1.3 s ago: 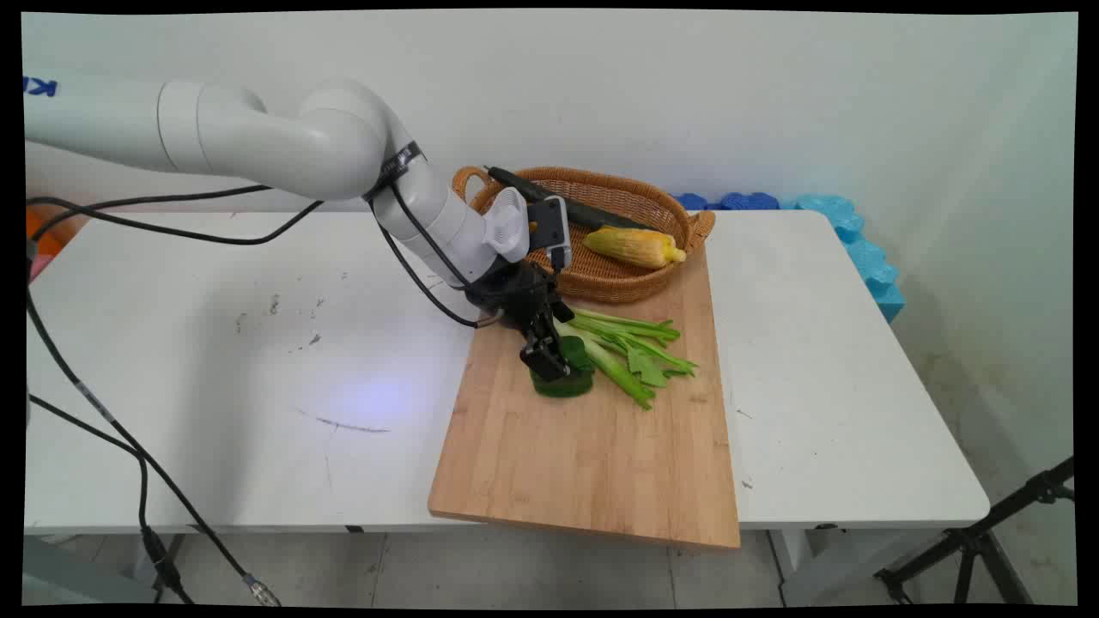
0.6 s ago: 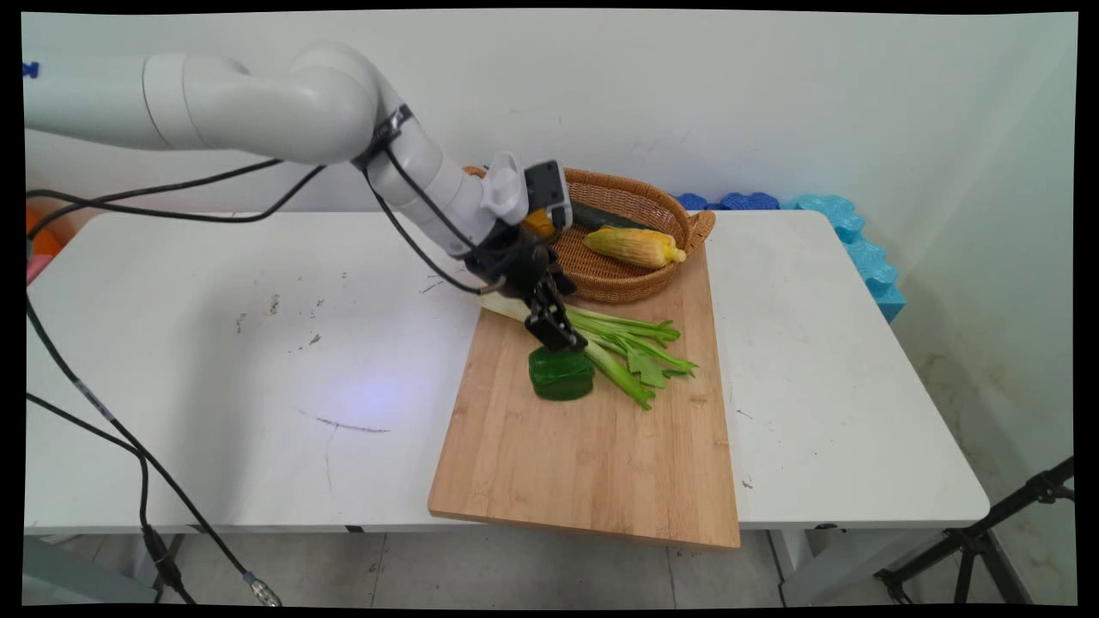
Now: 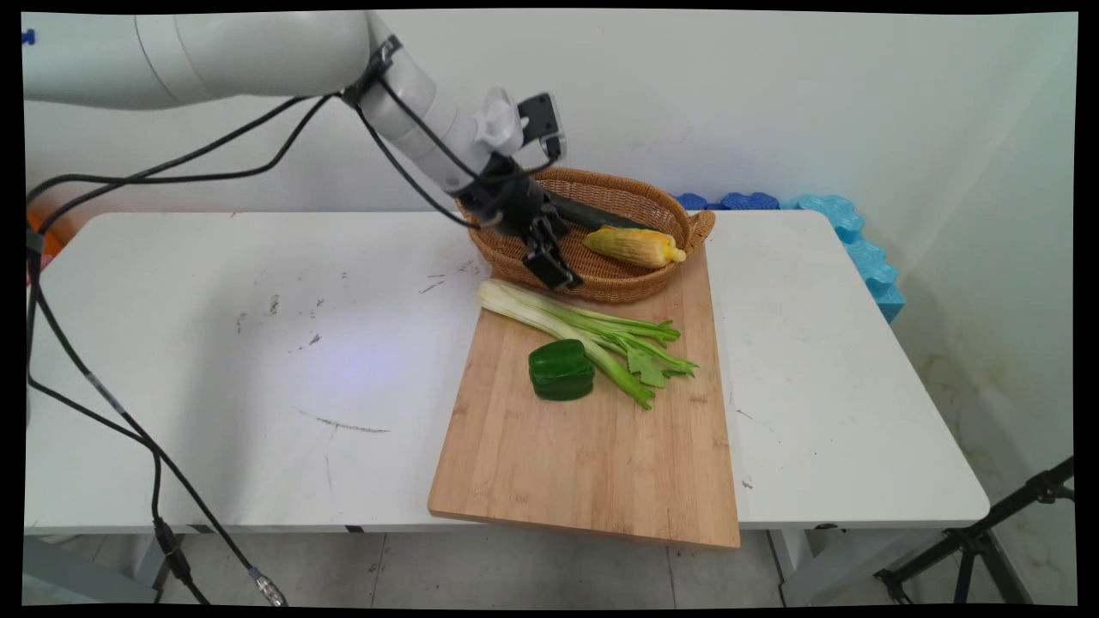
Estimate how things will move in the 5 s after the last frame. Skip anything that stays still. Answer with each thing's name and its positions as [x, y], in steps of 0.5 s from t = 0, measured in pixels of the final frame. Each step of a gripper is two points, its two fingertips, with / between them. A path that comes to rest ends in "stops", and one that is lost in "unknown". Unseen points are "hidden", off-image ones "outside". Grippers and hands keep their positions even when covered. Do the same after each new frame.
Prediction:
black robot gripper: [568, 285]/[567, 232] [557, 265]/[558, 215] [546, 246]/[550, 199] [538, 231]/[543, 187] [537, 239]/[543, 197] [536, 247]/[543, 206] [536, 249]/[542, 211] [539, 243]/[541, 215] [541, 229]/[542, 203] [537, 224]/[536, 198] [526, 243]/[523, 216]

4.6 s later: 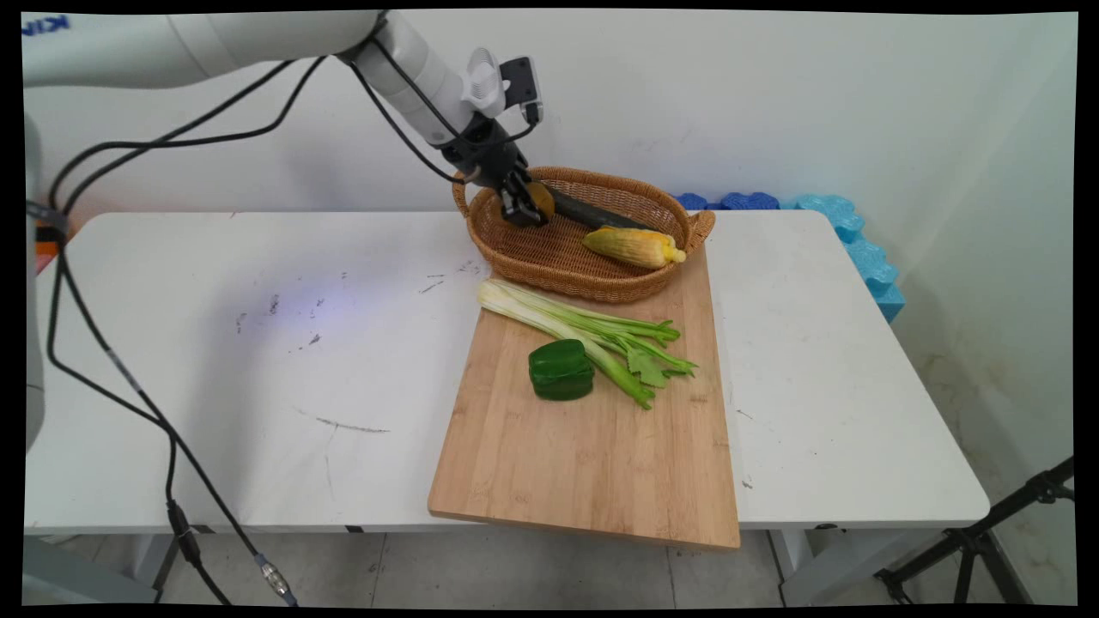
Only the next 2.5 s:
yellow-brown potato: [529, 204] [510, 230] [496, 258] [495, 288] [500, 312] [501, 328]
black robot gripper: [536, 223]/[534, 197] [524, 248]/[520, 221] [516, 276]/[510, 247] [516, 305]/[511, 276] [521, 326]/[515, 298] [523, 340]/[516, 313]

